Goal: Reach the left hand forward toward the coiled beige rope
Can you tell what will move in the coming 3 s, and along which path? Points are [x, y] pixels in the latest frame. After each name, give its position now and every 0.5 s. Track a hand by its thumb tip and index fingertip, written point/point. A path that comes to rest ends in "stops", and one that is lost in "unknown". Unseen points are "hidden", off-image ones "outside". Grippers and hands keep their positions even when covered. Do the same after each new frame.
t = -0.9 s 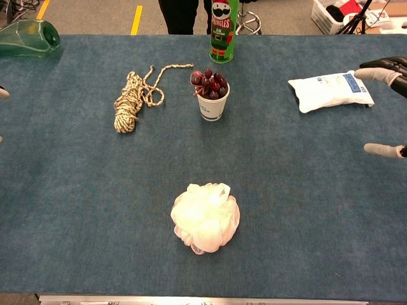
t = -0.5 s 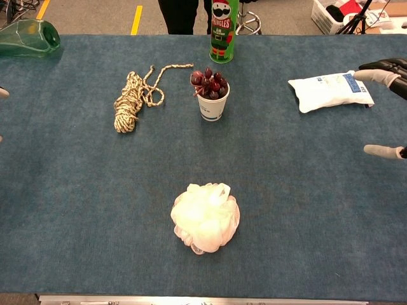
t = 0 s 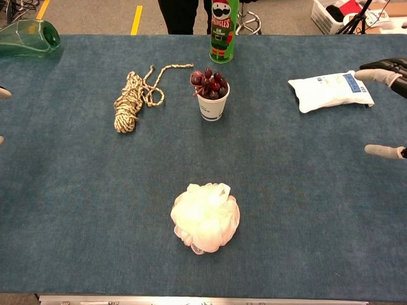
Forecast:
left robot hand: [3, 139]/[11, 95] [2, 135]/[8, 91] [0, 136]/[6, 92] outside [0, 114]/[20, 70] [26, 99]/[71, 56] [49, 92]/[100, 48]

